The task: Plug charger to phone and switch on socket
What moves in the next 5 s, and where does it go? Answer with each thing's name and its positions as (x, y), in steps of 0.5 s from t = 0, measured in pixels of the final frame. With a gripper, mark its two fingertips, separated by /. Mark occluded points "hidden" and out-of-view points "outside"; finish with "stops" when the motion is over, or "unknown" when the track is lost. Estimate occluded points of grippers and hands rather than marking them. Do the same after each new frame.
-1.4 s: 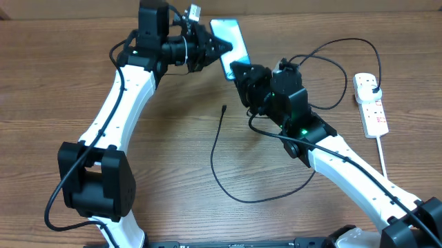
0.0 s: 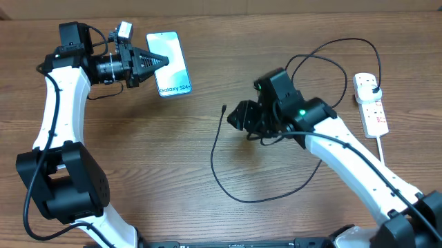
blue-screen Galaxy smartphone: (168, 64) (169, 64) (170, 63) (170, 63) (170, 63) (170, 63) (170, 63) (170, 63) (172, 65) (177, 68) (184, 69)
robot's left gripper: (168, 60)/(168, 60) (168, 59)/(168, 59) (168, 59)/(168, 59) (168, 59)/(168, 59) (168, 59)/(168, 59) (168, 59)/(168, 59) (168, 60)/(168, 59) (168, 60)/(168, 59) (168, 61)/(168, 61) (180, 65)/(180, 64) (181, 65)/(181, 65)
robot's right gripper: (230, 120)/(246, 125) (226, 115)/(240, 119) (223, 111)/(233, 115) (222, 111)/(231, 116) (218, 112)/(227, 117) (217, 112)/(224, 116) (221, 114)/(222, 114) (230, 113)/(230, 113) (242, 89)/(242, 89) (234, 113)/(234, 113) (203, 140)/(203, 140)

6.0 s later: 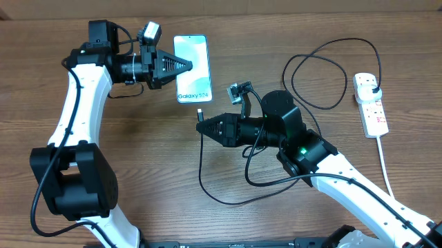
blue-screen Galaxy smartphone: (193, 69) (196, 70) (197, 71) (199, 72) (199, 72) (201, 73) (203, 73) (203, 73) (203, 73) (206, 74) (208, 75)
robot's left gripper: (191, 65)/(191, 65) (195, 66)/(195, 66) (196, 67)/(196, 67) (197, 68)/(197, 68) (197, 68)/(197, 68) (200, 69)/(200, 69) (201, 70)/(201, 70) (201, 70)/(201, 69) (201, 70)/(201, 69) (206, 71)/(206, 71) (207, 72)/(207, 72)
robot's right gripper: (199, 126)/(199, 126) (200, 123)/(200, 123) (200, 121)/(200, 121) (201, 121)/(201, 121) (202, 122)/(202, 122) (202, 123)/(202, 123) (201, 123)/(201, 123) (204, 120)/(204, 120) (204, 120)/(204, 120) (205, 121)/(205, 121) (208, 121)/(208, 121)

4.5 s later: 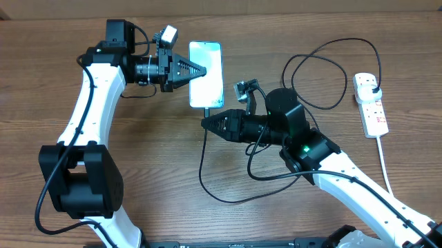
blue-screen Galaxy smartphone: (206, 74) (208, 75) (209, 76) (210, 76) (210, 77) (204, 80) (195, 90) (196, 102) (195, 109) stops
black charging cable: (294, 115) (294, 115) (294, 116) (294, 116) (294, 116) (292, 117) (289, 120) (289, 123) stops
robot's left gripper: (206, 71)/(206, 71) (207, 72)/(207, 72) (208, 73)/(208, 73) (210, 74)/(210, 73) (211, 74)/(211, 74) (203, 77)/(203, 76) (193, 87)/(193, 87) (194, 100)/(195, 100) (195, 107)/(195, 107) (194, 107)/(194, 107) (191, 109)/(194, 108)
robot's right gripper: (205, 121)/(205, 121) (208, 121)/(208, 121) (210, 122)/(210, 122) (211, 122)/(211, 122) (216, 113)/(220, 114) (218, 112)/(229, 115) (224, 120)/(240, 126) (229, 128)/(247, 134) stops

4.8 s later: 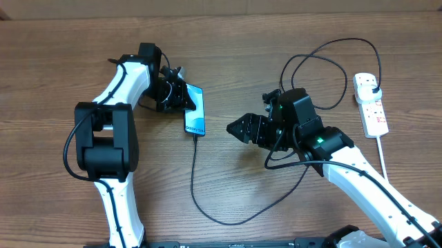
robot's left gripper: (192, 109)/(194, 108) (191, 109)/(194, 108) (188, 111)/(193, 109) (185, 113)/(193, 110) (182, 113)/(192, 110) (180, 113)/(192, 110) (171, 110)/(185, 107) (155, 72)/(172, 69) (146, 83)/(165, 81) (140, 94)/(170, 91) (137, 94)/(174, 91)
robot's right gripper: (229, 129)/(248, 134) (229, 129)/(248, 134) (229, 129)/(248, 134) (229, 129)/(248, 134) (229, 129)/(248, 134) (229, 129)/(248, 134) (230, 131)/(249, 136) (230, 131)/(249, 136) (231, 133)/(250, 139) (235, 139)/(251, 142) (253, 133)/(263, 135)

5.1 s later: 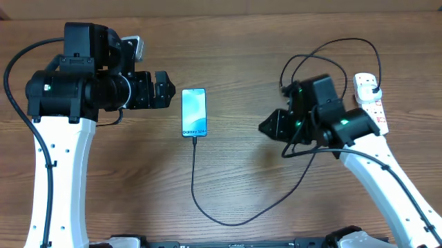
robot's right gripper: (262, 128)/(267, 130) (299, 106)/(299, 106) (331, 97)/(331, 97) (365, 100)/(365, 100) (385, 100)/(385, 100) (392, 94)/(392, 94) (393, 88)/(393, 88) (400, 94)/(400, 94) (392, 100)/(392, 100) (385, 100)/(385, 100) (382, 103)/(382, 103)

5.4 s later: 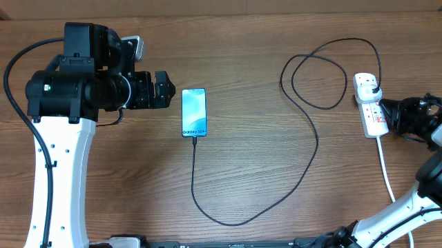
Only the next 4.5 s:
robot's right gripper: (382, 102)/(382, 102) (380, 101)/(380, 101) (379, 102)/(379, 102) (378, 103)/(378, 103) (377, 103)/(377, 103) (413, 109)/(413, 109) (409, 67)/(409, 67) (315, 83)/(315, 83) (299, 102)/(317, 103) (291, 104)/(330, 105)

